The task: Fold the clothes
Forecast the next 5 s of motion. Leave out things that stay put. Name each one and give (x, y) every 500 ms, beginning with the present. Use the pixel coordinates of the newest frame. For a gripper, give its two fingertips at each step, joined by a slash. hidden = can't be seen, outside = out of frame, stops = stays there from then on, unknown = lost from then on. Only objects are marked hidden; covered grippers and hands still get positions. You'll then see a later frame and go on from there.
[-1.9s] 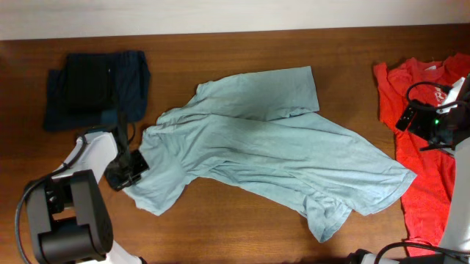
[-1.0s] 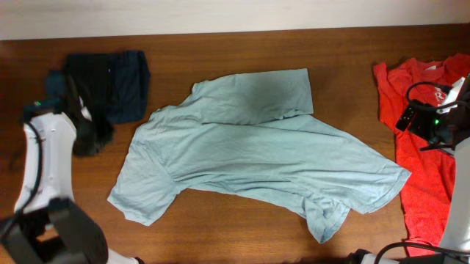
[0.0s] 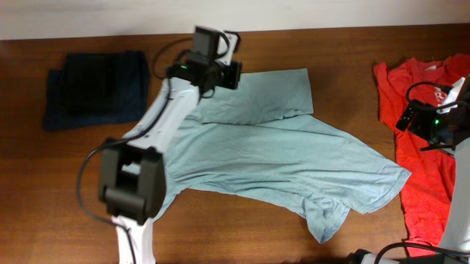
light blue t-shirt: (255, 151) (255, 151) (255, 151) (255, 151) (255, 151) (255, 151) (252, 148) (249, 144) (247, 142) stops
robot's left gripper: (236, 70)/(236, 70) (242, 85)/(242, 85) (238, 55)/(238, 55) (241, 76)/(241, 76) (240, 81)/(240, 81) (238, 83)/(238, 83) (221, 73)/(221, 73) (183, 59)/(183, 59) (177, 24)/(180, 25) (188, 6)/(188, 6) (207, 38)/(219, 39)
robot's right gripper: (402, 120)/(440, 140) (402, 120)/(440, 140) (402, 120)/(440, 140) (402, 120)/(440, 140) (402, 120)/(440, 140) (402, 120)/(440, 140) (402, 120)/(440, 140) (402, 120)/(440, 140) (402, 120)/(440, 140) (408, 107)/(446, 127) (373, 118)/(376, 119)

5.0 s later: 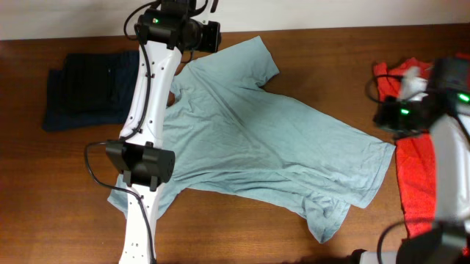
light blue t-shirt: (247, 142) (247, 142) (248, 141) (252, 137) (256, 136) stops
robot's left gripper: (207, 38)/(219, 39) (196, 38)/(229, 41) (196, 38)/(229, 41) (196, 38)/(229, 41) (196, 38)/(229, 41) (196, 38)/(229, 41) (196, 38)/(229, 41) (196, 38)/(229, 41) (196, 38)/(229, 41) (199, 33)/(227, 36) (229, 34)/(229, 34)
robot's right gripper: (373, 118)/(376, 119) (324, 127)/(324, 127) (324, 126)/(324, 126) (322, 98)/(323, 98) (326, 82)/(326, 82) (330, 67)/(332, 67) (336, 82)/(338, 82) (329, 88)/(332, 89) (382, 92)/(398, 98) (409, 92)/(452, 115) (409, 92)/(452, 115)

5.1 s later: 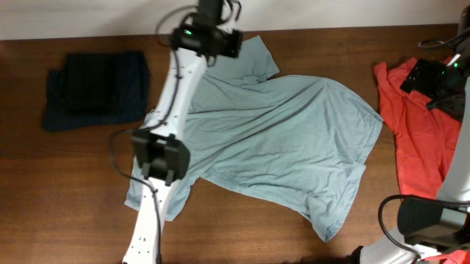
robot's left gripper: (235, 43)/(235, 43) (234, 59)/(234, 59) (222, 61)/(222, 61) (208, 60)/(208, 60) (183, 59)/(183, 59) (183, 48)/(187, 48) (173, 31)/(183, 31) (118, 35)/(143, 31) (99, 65)/(131, 57) (125, 143)/(157, 134) (130, 170)/(156, 156)
robot's right gripper: (409, 92)/(452, 115) (409, 92)/(452, 115) (409, 92)/(452, 115) (409, 92)/(452, 115) (409, 92)/(452, 115) (409, 92)/(452, 115) (409, 92)/(452, 115) (412, 79)/(453, 102) (384, 109)/(417, 122) (346, 176)/(375, 186) (319, 194)/(344, 203)

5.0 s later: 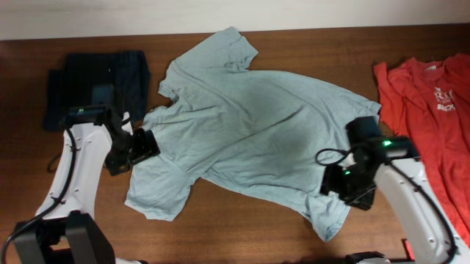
robot's left gripper: (129, 168)/(156, 155) (133, 167)/(158, 152) (133, 167)/(158, 152) (135, 179)/(161, 164) (135, 188)/(161, 173) (134, 188)/(160, 173) (133, 187)/(160, 179) (132, 194)/(157, 187) (126, 197)/(153, 191) (130, 208)/(155, 201) (133, 205)/(157, 198)
robot's right gripper: (322, 193)/(346, 202) (306, 216)/(330, 224) (310, 220)/(329, 227) (311, 223)/(329, 230) (310, 222)/(329, 229) (309, 221)/(330, 229) stops

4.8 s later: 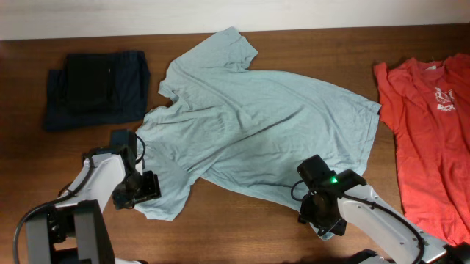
light blue t-shirt: (252, 132) (252, 132) (252, 132) (252, 132) (253, 131) (254, 128) (258, 125) (262, 121) (265, 116) stops
robot's left gripper: (132, 206)/(156, 199) (134, 204)/(158, 197) (135, 204)/(159, 196) (146, 201)/(148, 200) (145, 199)/(145, 199) (135, 163)/(135, 163) (130, 138)/(130, 138) (129, 123)/(129, 123) (141, 104)/(141, 104) (141, 100)/(141, 100) (156, 96)/(156, 96)
robot's right gripper: (306, 220)/(329, 227) (307, 222)/(327, 229) (307, 224)/(326, 230) (316, 231)/(318, 231) (318, 232)/(319, 232) (318, 215)/(318, 215) (334, 203)/(334, 203) (354, 196)/(354, 196) (358, 177)/(359, 178) (374, 168)/(375, 168) (372, 164)/(372, 164)

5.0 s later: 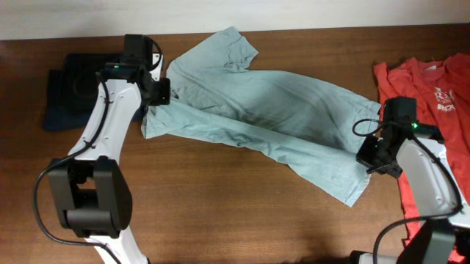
robot's left gripper: (156, 96)/(156, 96) (163, 83)/(163, 83) (164, 85)/(175, 87) (157, 73)/(173, 75) (163, 98)/(163, 98) (164, 105)/(164, 105) (166, 109)/(166, 109) (171, 110)/(175, 111) (173, 111)/(181, 116) (175, 112)/(186, 120) (176, 112)/(186, 119)
robot's right gripper: (372, 164)/(372, 164) (372, 159)/(373, 159) (371, 150)/(382, 155) (354, 141)/(375, 150) (353, 160)/(359, 163) (344, 156)/(368, 167) (340, 154)/(372, 169) stops

